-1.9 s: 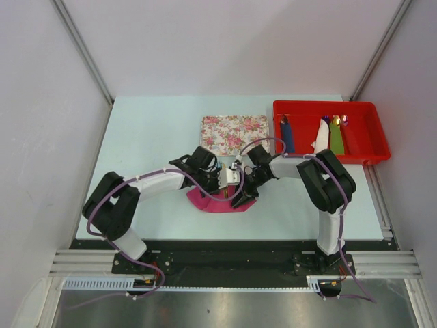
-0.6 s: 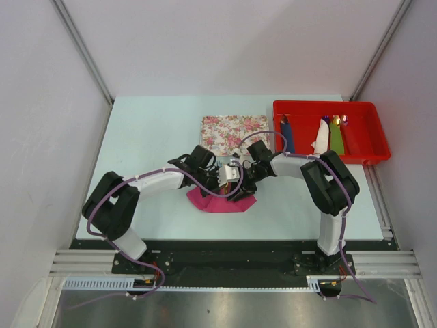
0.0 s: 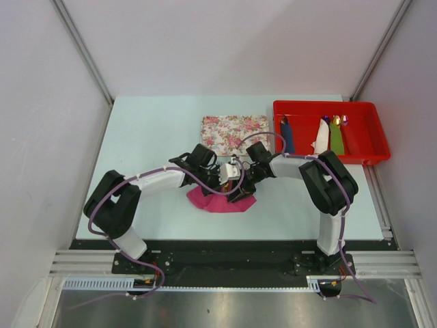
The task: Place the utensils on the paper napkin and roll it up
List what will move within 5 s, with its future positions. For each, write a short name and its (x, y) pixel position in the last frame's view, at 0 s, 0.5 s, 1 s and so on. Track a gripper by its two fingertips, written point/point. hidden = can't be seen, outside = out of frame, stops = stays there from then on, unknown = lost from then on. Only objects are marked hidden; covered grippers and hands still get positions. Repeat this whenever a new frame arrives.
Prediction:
left gripper: (205, 195)/(218, 192) (201, 195)/(215, 194) (200, 200)/(211, 201) (202, 209)/(209, 211) (203, 208)/(206, 209) (205, 200)/(209, 201) (210, 199)/(213, 199) (212, 202)/(214, 202) stops
right gripper: (227, 200)/(232, 202) (229, 202)/(232, 204) (230, 203)/(232, 204) (230, 203)/(232, 204) (230, 203)/(232, 204) (230, 203)/(232, 204) (230, 202)/(232, 204) (230, 201)/(232, 202) (231, 192)/(233, 193) stops

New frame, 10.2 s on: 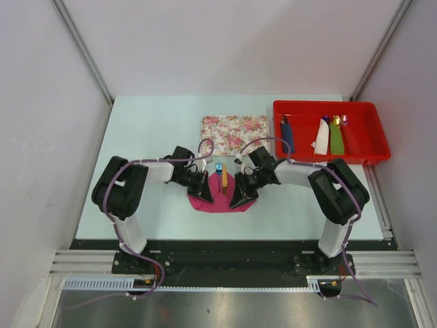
right gripper: (229, 206)/(233, 208) (228, 210)/(231, 212) (228, 210)/(231, 212) (229, 209)/(231, 211) (229, 208)/(232, 209) (230, 206)/(233, 207) (231, 208)/(234, 210) (238, 208)/(245, 208) (246, 198)/(259, 200) (238, 199)/(249, 201) (237, 198)/(242, 199)

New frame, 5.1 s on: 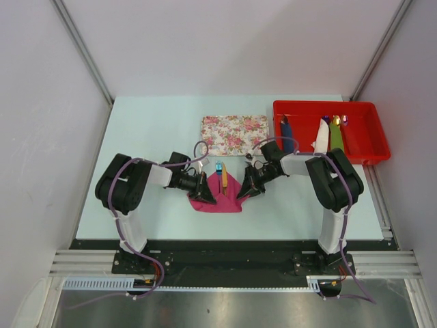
left gripper: (214, 204)/(216, 202) (214, 204)/(216, 202) (213, 204)/(215, 202) (211, 199)/(213, 197) (203, 192)/(207, 189) (203, 185)/(207, 182) (207, 194)/(212, 190) (204, 198)/(211, 194) (204, 199)/(210, 197) (206, 199)/(209, 198) (205, 200)/(207, 199)
right gripper: (237, 198)/(241, 198) (224, 196)/(227, 196) (216, 197)/(219, 197) (216, 199)/(218, 200) (208, 197)/(217, 202) (209, 198)/(217, 202) (210, 198)/(217, 201) (211, 198)/(217, 201) (212, 197)/(217, 200) (215, 193)/(219, 196) (218, 185)/(221, 188)

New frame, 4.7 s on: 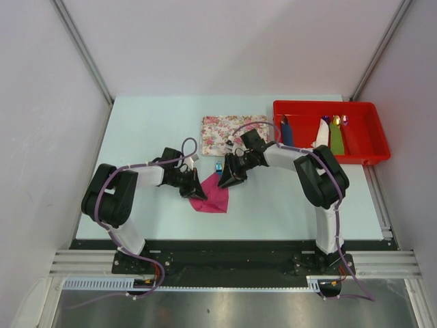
left gripper: (206, 200)/(208, 199) (205, 201)/(207, 199) (207, 201)/(209, 200) (214, 202)/(217, 200) (218, 207)/(221, 206) (217, 207)/(219, 205) (215, 207)/(218, 205) (214, 206)/(216, 205) (213, 206)/(217, 204) (208, 202)/(215, 199) (184, 198)/(194, 192)

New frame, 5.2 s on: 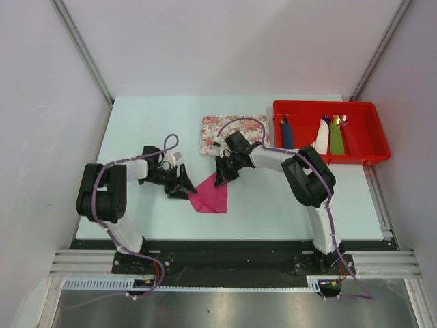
pink paper napkin: (211, 195) (211, 195) (211, 195) (214, 195) (216, 195) stops
left gripper: (188, 199)/(197, 193) (192, 189)/(207, 188) (188, 198)/(205, 197) (203, 198)/(212, 197) (216, 198)/(218, 198) (214, 202)/(216, 201) (214, 202)/(216, 201) (216, 200)/(218, 199) (223, 197)/(225, 196) (227, 198)/(229, 198) (227, 202)/(229, 201)
right gripper: (214, 186)/(217, 187) (214, 186)/(217, 187) (214, 186)/(217, 187) (216, 184)/(219, 185) (218, 183)/(220, 185) (217, 185)/(220, 186) (219, 189)/(221, 190) (221, 191)/(223, 192) stops

